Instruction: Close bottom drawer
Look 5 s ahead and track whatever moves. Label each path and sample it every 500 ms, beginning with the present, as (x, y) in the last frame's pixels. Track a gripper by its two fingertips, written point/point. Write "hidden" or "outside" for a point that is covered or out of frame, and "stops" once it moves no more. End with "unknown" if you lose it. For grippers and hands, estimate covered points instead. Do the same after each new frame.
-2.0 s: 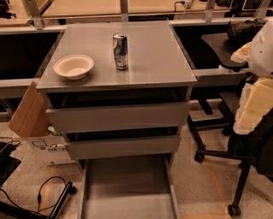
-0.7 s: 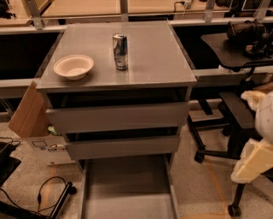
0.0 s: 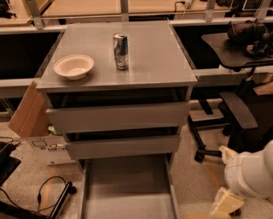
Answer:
grey bottom drawer: (128, 190) (128, 190) (128, 190) (128, 190) (128, 190) (128, 190) (128, 190) (128, 190) (128, 190) (128, 186) (127, 183)
robot gripper with yellow fingers: (220, 148)/(212, 215) (216, 156)/(207, 217) (203, 174)/(195, 217) (189, 197)/(184, 217) (181, 217)/(178, 217) outside outside outside outside outside outside

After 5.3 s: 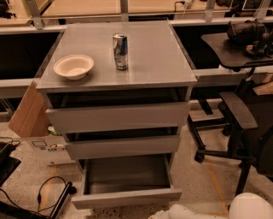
grey bottom drawer: (127, 180) (127, 180) (126, 178) (126, 175) (125, 173) (125, 171) (125, 169) (125, 168) (125, 167) stops
robot gripper with yellow fingers: (149, 217)/(148, 217) (143, 214)/(143, 216) (140, 208)/(140, 210) (139, 200)/(140, 202) (140, 192)/(141, 195) (141, 188)/(141, 191) (142, 185)/(142, 187) (143, 179)/(143, 182) (144, 176)/(144, 179) (145, 174)/(145, 176) (144, 173)/(144, 176)

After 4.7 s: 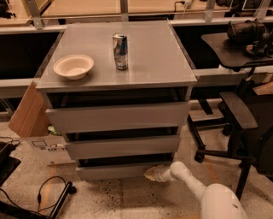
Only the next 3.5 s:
robot gripper with yellow fingers: (145, 173)/(145, 176) (144, 173)/(143, 177) (145, 172)/(141, 180) (146, 171)/(140, 185) (148, 169)/(140, 189) (154, 171)/(149, 183) (171, 174)/(172, 180) (183, 166)/(183, 173)

